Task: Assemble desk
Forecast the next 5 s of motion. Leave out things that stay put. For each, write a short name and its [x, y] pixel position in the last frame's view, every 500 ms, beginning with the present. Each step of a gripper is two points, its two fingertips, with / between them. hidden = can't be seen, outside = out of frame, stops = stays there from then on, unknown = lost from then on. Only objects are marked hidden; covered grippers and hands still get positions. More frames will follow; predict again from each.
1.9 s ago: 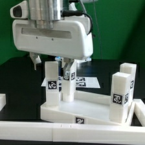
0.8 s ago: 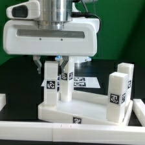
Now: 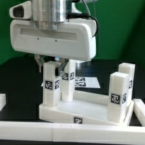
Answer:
white desk leg: [118, 98] [120, 97] [121, 97] [121, 97] [121, 97] [121, 97] [121, 97] [119, 97] [118, 97] [118, 97] [119, 97]
gripper: [46, 73]/[56, 75] [50, 73]/[57, 76] [53, 73]/[55, 77] [51, 71]/[57, 78] [46, 72]/[64, 78] [43, 73]/[67, 77] [39, 76]/[67, 77] [42, 76]/[60, 77] [45, 76]/[57, 77] [44, 76]/[55, 78] [46, 76]/[52, 79]

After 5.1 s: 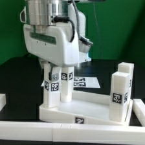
white desk leg: [52, 85] [53, 86] [53, 86] [53, 86] [53, 86] [53, 86] [53, 86] [53, 86] [54, 87] [55, 87] [56, 87]
white desk top: [86, 109] [87, 109] [87, 109] [87, 109] [87, 109] [87, 109] [86, 109] [86, 109] [87, 109] [89, 109] [89, 109]
white desk leg: [119, 97] [121, 97] [122, 97] [122, 97] [122, 97] [122, 97] [120, 97] [121, 96] [123, 96] [124, 96] [125, 96]
gripper: [46, 76]/[52, 79] [49, 76]/[51, 80] [49, 75]/[57, 82] [47, 75]/[66, 80] [43, 76]/[69, 80] [39, 78]/[67, 78] [44, 79]/[60, 78] [46, 78]/[58, 79] [49, 78]/[59, 80] [51, 78]/[58, 81] [53, 78]/[56, 82]

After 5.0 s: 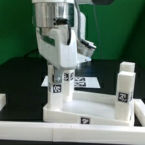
gripper: [53, 78]/[56, 82] [50, 77]/[63, 83] [46, 78]/[70, 82] [42, 79]/[70, 80] [44, 79]/[65, 79] [48, 79]/[61, 79] [49, 79]/[60, 80] [51, 78]/[58, 81] [53, 78]/[56, 82] [49, 77]/[63, 83] [45, 77]/[70, 80]

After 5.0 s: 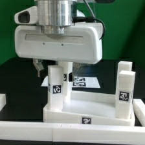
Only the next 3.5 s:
white desk leg: [56, 88] [56, 88] [56, 88] [54, 88] [54, 88] [53, 87] stops
white desk leg: [125, 95] [125, 95] [125, 95] [124, 95] [123, 96] [122, 97] [121, 97] [121, 97]
white desk leg: [124, 83] [124, 83] [124, 83] [123, 83] [124, 83] [125, 84] [126, 85] [126, 85]
white desk leg: [65, 80] [65, 80] [65, 80] [65, 80] [65, 80] [67, 80] [68, 80] [68, 80]
gripper: [45, 77]/[70, 80] [42, 78]/[70, 79] [42, 79]/[66, 79] [48, 79]/[60, 79] [46, 79]/[58, 80] [48, 77]/[58, 80] [46, 76]/[59, 80] [50, 62]/[70, 66]

